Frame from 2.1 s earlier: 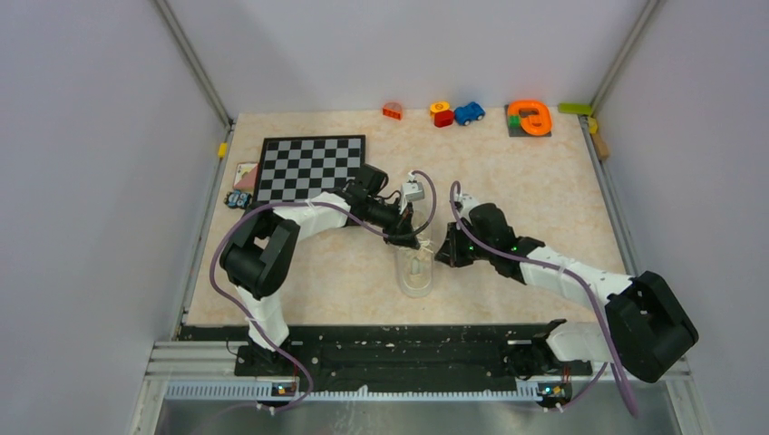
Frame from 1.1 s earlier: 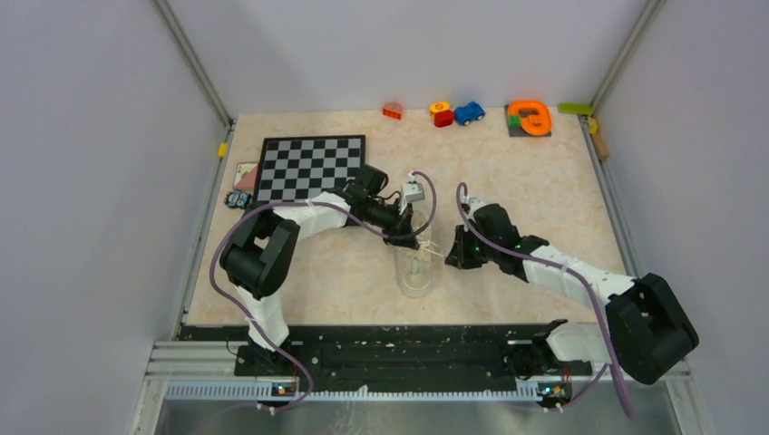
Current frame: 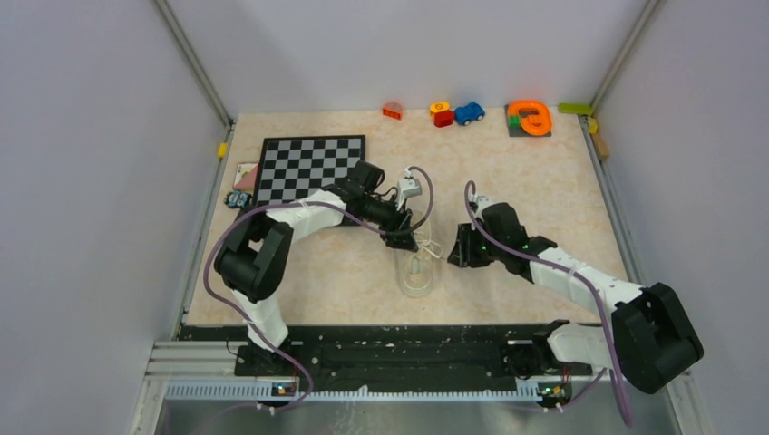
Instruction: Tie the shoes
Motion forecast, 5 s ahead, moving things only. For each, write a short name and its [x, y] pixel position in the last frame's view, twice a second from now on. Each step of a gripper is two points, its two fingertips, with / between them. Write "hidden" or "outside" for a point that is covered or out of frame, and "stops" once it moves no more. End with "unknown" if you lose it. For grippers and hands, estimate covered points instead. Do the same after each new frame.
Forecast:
robot's left gripper: [414, 238]/[418, 249] [402, 215]/[414, 232] [383, 218]/[400, 226] [394, 231]/[403, 235] [397, 246]/[401, 249] [394, 247]/[394, 247] [383, 238]/[383, 238] [373, 233]/[373, 233] [362, 229]/[373, 230] [391, 231]/[393, 231] [402, 222]/[402, 222]
robot's right gripper: [450, 259]/[459, 257] [444, 244]/[454, 241] [435, 235]/[444, 229] [432, 234]/[440, 228] [433, 235]/[440, 230] [434, 236]/[442, 232] [436, 238]/[443, 234] [437, 236]/[444, 234] [439, 240]/[446, 239] stops

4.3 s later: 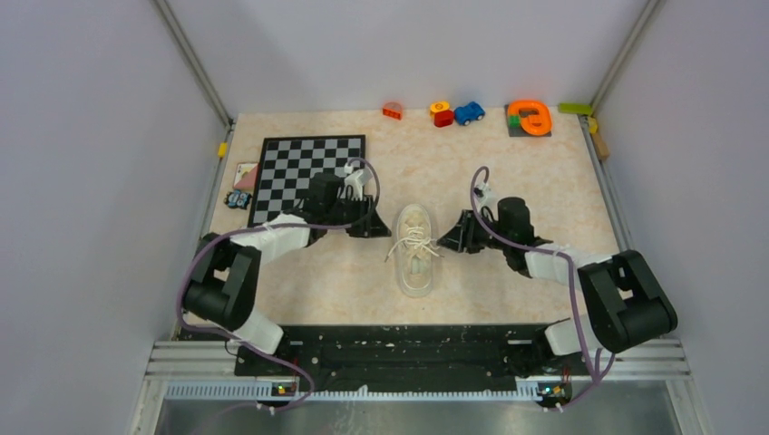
robot's left gripper: [385, 232]/[390, 233] [399, 231]/[400, 231] [406, 229]/[406, 229] [404, 240]/[405, 240] [404, 239]/[406, 240] [405, 236]/[408, 236] [408, 235]/[411, 235] [404, 238]/[407, 237] [408, 236]/[410, 235] stops

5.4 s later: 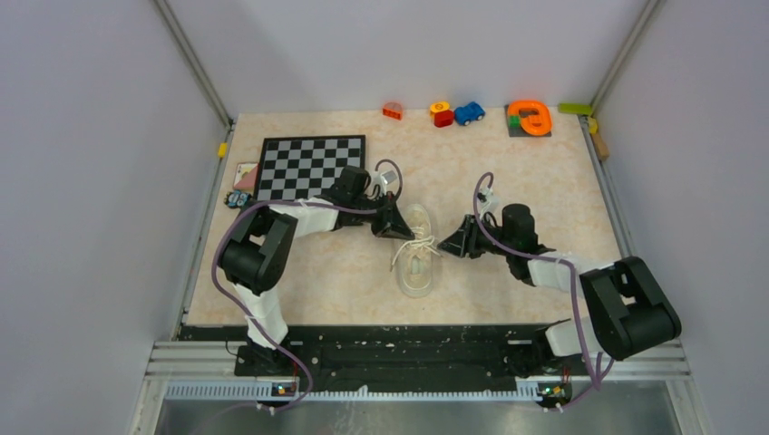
robot's left gripper: [414, 236]/[414, 236] [411, 235]/[413, 234] [399, 229]/[404, 230] [396, 235]/[402, 237] [402, 240]/[406, 243] [402, 243]/[406, 246] [403, 245]/[403, 245] [402, 232]/[402, 232] [390, 219]/[404, 227] [396, 228]/[401, 226] [410, 239]/[417, 232]
robot's right gripper: [439, 244]/[444, 243] [437, 240]/[443, 239] [441, 234]/[449, 233] [444, 222]/[455, 221] [451, 231]/[462, 230] [450, 226]/[462, 225] [449, 229]/[460, 228] [447, 233]/[455, 233] [445, 233]/[453, 233] [443, 232]/[450, 231] [441, 240]/[449, 239]

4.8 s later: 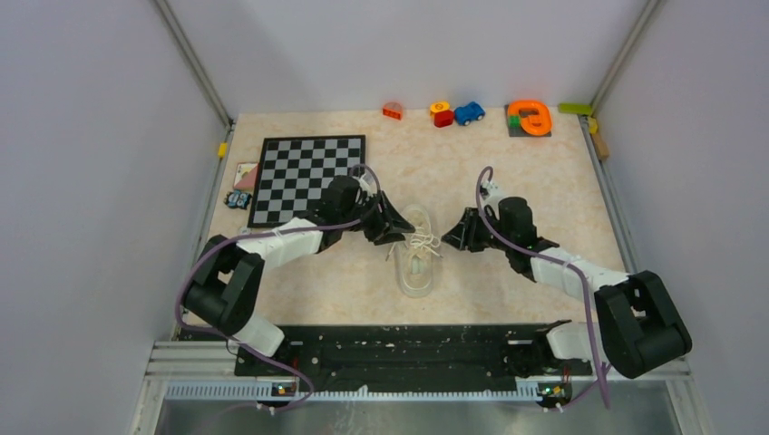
robot's left gripper: [406, 236]/[414, 229] [412, 243]/[418, 235] [404, 249]/[410, 242] [406, 245]/[411, 239] [410, 240]/[415, 234] [409, 244]/[414, 239] [414, 241]/[414, 241] [398, 238]/[398, 238] [390, 244]/[390, 244] [389, 245]/[389, 245] [384, 244]/[388, 241]
robot's right gripper: [442, 238]/[449, 237] [437, 238]/[444, 238] [436, 242]/[443, 241] [435, 242]/[438, 242] [433, 241]/[433, 241] [433, 241]/[433, 241] [433, 245]/[433, 245] [444, 246]/[444, 246] [451, 248]/[451, 248] [464, 247]/[464, 247] [462, 238]/[462, 238]

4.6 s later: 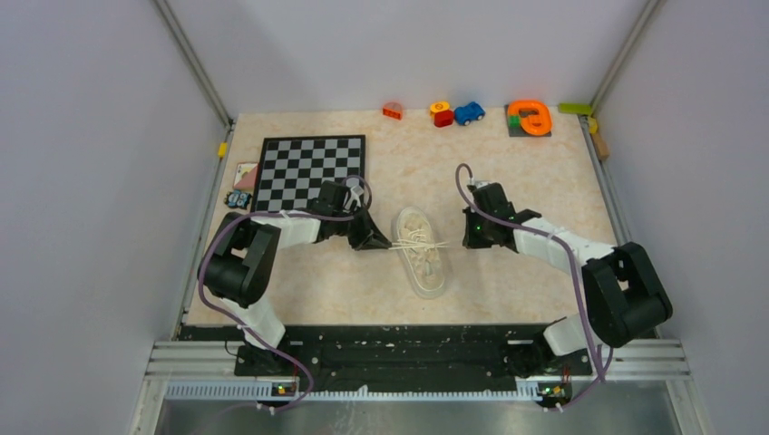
robot's left gripper: [390, 244]/[390, 244] [381, 240]/[386, 238] [407, 215]/[416, 218] [421, 224]/[427, 234] [430, 230]/[432, 238] [429, 239]/[430, 244] [429, 236]/[431, 242] [431, 238]/[432, 242] stops
robot's right gripper: [467, 243]/[467, 243] [458, 230]/[458, 230] [443, 211]/[449, 209] [450, 228]/[461, 226] [444, 246]/[450, 243] [436, 242]/[441, 239] [434, 246]/[439, 243] [431, 248]/[435, 245] [430, 246]/[432, 245] [431, 247]/[431, 247] [444, 256]/[444, 256]

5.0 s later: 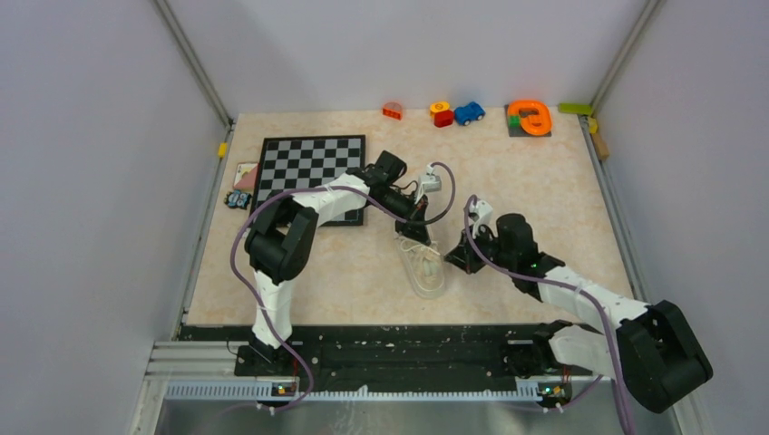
robot's left gripper: [429, 243]/[429, 243] [429, 243]/[429, 243] [423, 230]/[429, 239] [402, 254]/[409, 257] [398, 253]/[409, 242] [403, 245]/[405, 241] [404, 244]/[407, 240] stops
robot's right gripper: [445, 257]/[446, 257] [455, 265]/[456, 265] [448, 243]/[456, 240] [440, 233]/[447, 229] [450, 227]/[460, 227] [450, 230]/[458, 238] [450, 231]/[458, 240] [442, 235]/[450, 243] [436, 236]/[445, 245] [431, 239]/[440, 248] [433, 242]/[434, 243]

